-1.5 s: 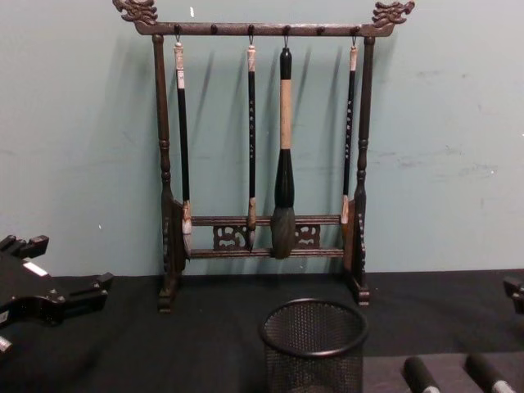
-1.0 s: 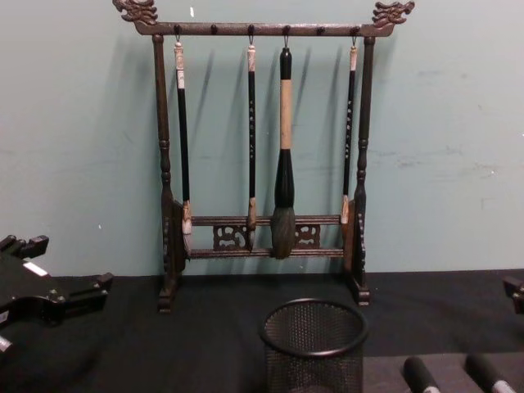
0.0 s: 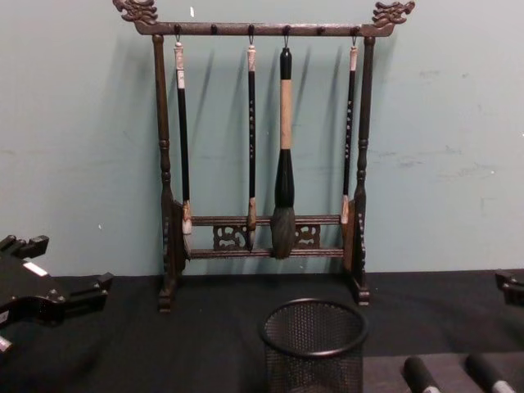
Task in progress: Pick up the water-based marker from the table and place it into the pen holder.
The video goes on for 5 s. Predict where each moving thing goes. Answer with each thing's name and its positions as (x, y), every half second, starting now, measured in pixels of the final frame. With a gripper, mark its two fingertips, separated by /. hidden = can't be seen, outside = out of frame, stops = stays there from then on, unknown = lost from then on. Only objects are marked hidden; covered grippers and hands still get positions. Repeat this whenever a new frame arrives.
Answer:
silver marker with black cap: (513, 391) (513, 391) (513, 391) (513, 391) (513, 391) (513, 391) (513, 391) (513, 391) (516, 391) (511, 372) (504, 347)
robot's right gripper: (504, 278)/outside (492, 295)/outside (478, 332)/outside (470, 349)/outside (465, 371)/outside (465, 380)/outside (465, 384)/outside (465, 384)/outside (484, 378)/(508, 372) (488, 377)/(505, 373) (474, 329)/(490, 324)

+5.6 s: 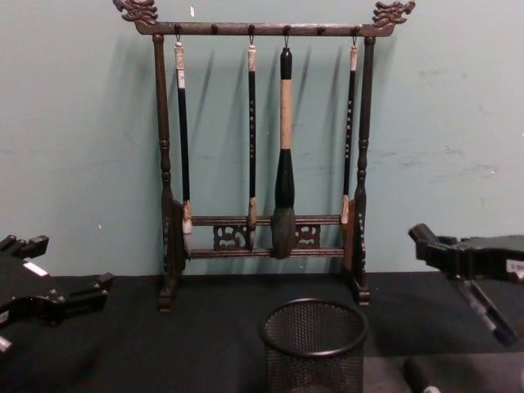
silver marker with black cap: (463, 284) (398, 247) (328, 244) (303, 253) (295, 260) (295, 303) (293, 336) (298, 337) (302, 336) stops
robot's right gripper: (425, 250)/(441, 246) (359, 211)/(374, 207) (288, 205)/(303, 200) (253, 219)/(268, 213) (255, 225)/(270, 219) (255, 225)/(270, 219) (241, 229)/(279, 215) (233, 233)/(288, 212) (268, 210)/(326, 187) (343, 211)/(405, 191) (379, 279)/(444, 258)

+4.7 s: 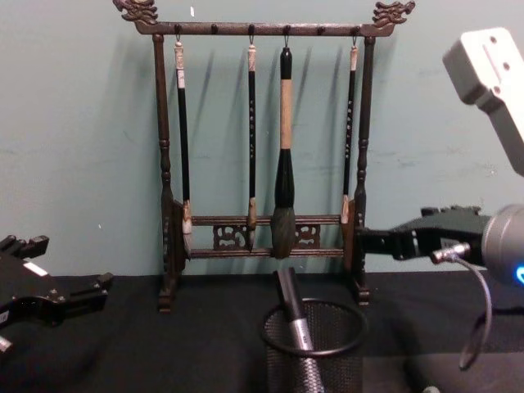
robot's right gripper: (363, 235)/(426, 215) (387, 302)/(452, 281) (392, 339)/(460, 323) (392, 359)/(460, 342) (388, 373)/(455, 355) (389, 378)/(456, 360) (387, 380)/(454, 362) (387, 380)/(454, 362) (401, 375)/(439, 365) (413, 372)/(430, 368) (413, 369)/(430, 365)

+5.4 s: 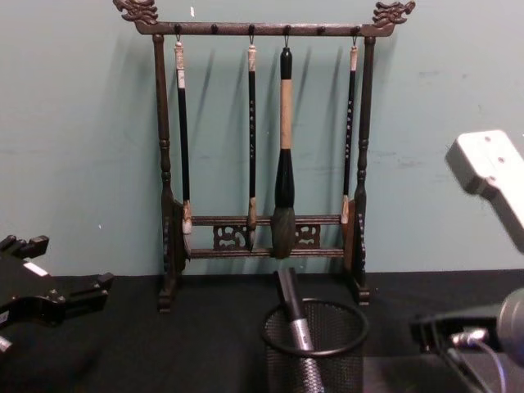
silver marker with black cap: (454, 363) (413, 312) (372, 262) (330, 235) (301, 246) (304, 268) (313, 304) (318, 327) (314, 329) (309, 331) (309, 331)
robot's right gripper: (420, 326)/(437, 322) (401, 238)/(418, 236) (340, 185)/(356, 184) (290, 180)/(306, 180) (261, 194)/(277, 193) (266, 198)/(282, 198) (266, 198)/(282, 197) (253, 198)/(291, 197) (240, 200)/(304, 197) (263, 183)/(327, 179) (341, 200)/(402, 192)

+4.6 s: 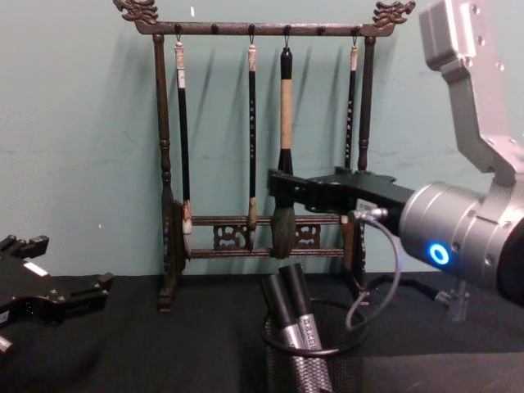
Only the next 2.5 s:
robot's right gripper: (274, 179)/(338, 174) (353, 212)/(414, 203) (396, 285)/(457, 275) (395, 283)/(456, 273) stops

